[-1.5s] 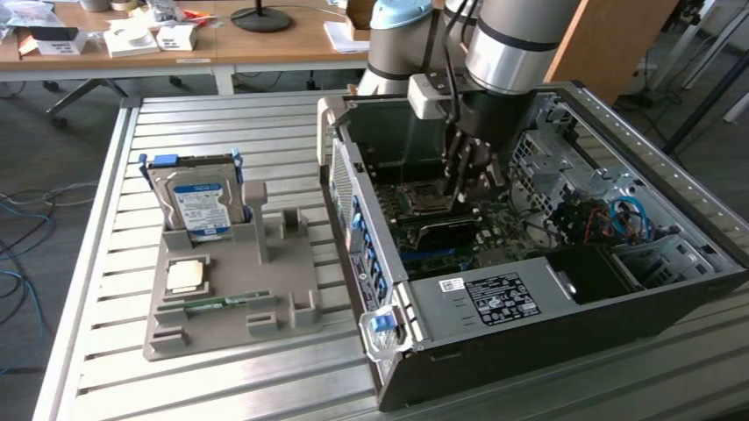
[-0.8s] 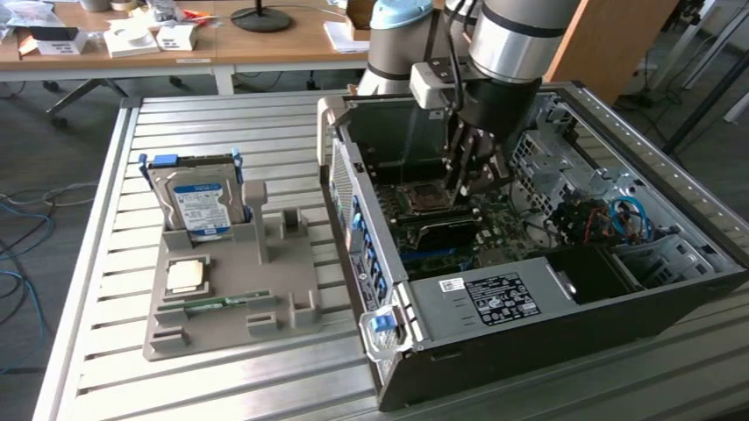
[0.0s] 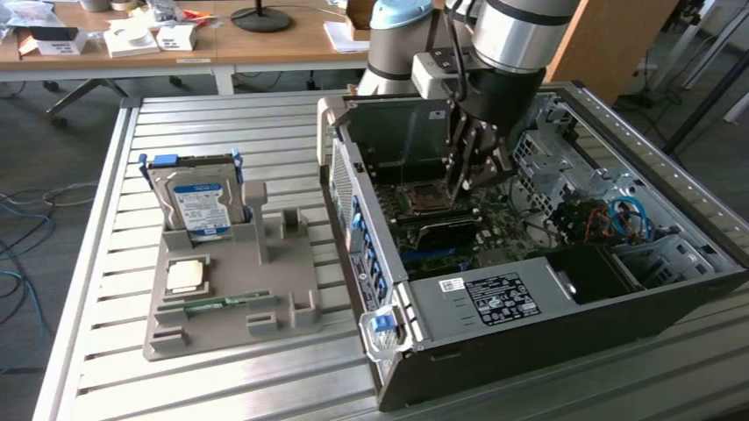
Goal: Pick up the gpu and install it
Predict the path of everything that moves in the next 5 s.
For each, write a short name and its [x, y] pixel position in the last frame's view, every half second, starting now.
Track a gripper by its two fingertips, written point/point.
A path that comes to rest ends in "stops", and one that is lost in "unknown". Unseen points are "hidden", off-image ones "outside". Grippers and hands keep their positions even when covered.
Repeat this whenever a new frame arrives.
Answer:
gripper: [455, 180]/[462, 194] [455, 178]/[463, 191] [455, 178]/[463, 191] [455, 178]/[463, 191] [456, 180]/[461, 190] [459, 184]/[459, 185] [459, 184]/[459, 185] [458, 186]/[458, 186] [457, 191]/[457, 191] [455, 196]/[455, 196] [453, 201]/[453, 201]

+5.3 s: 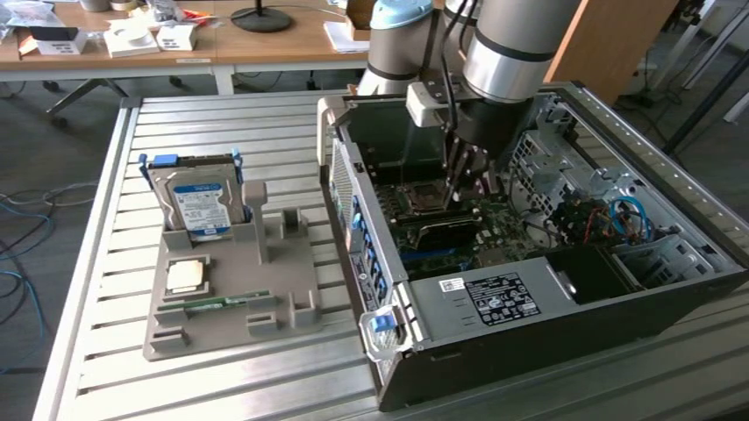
gripper: [452, 203]/[452, 204] [451, 208]/[451, 208] [450, 210]/[450, 210] [448, 210]/[448, 211] [444, 209]/[444, 210] [442, 210]/[442, 210] [440, 212]/[440, 213] stops

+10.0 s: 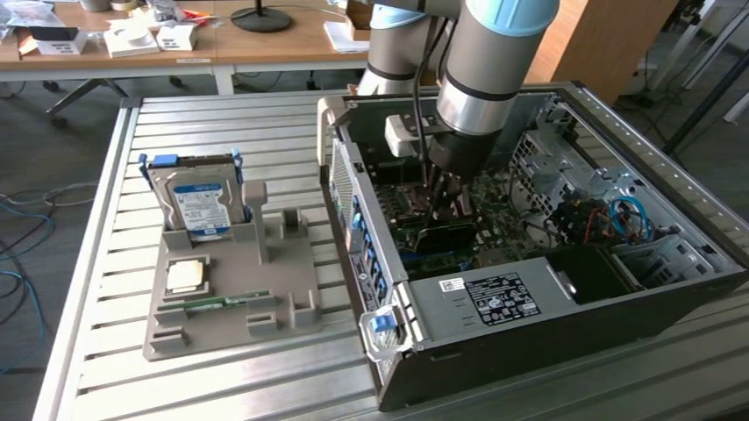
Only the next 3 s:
gripper: [433, 220]/[434, 220] [433, 220]/[434, 220] [434, 218]/[434, 218] [436, 213]/[436, 213] [442, 193]/[442, 194] stops

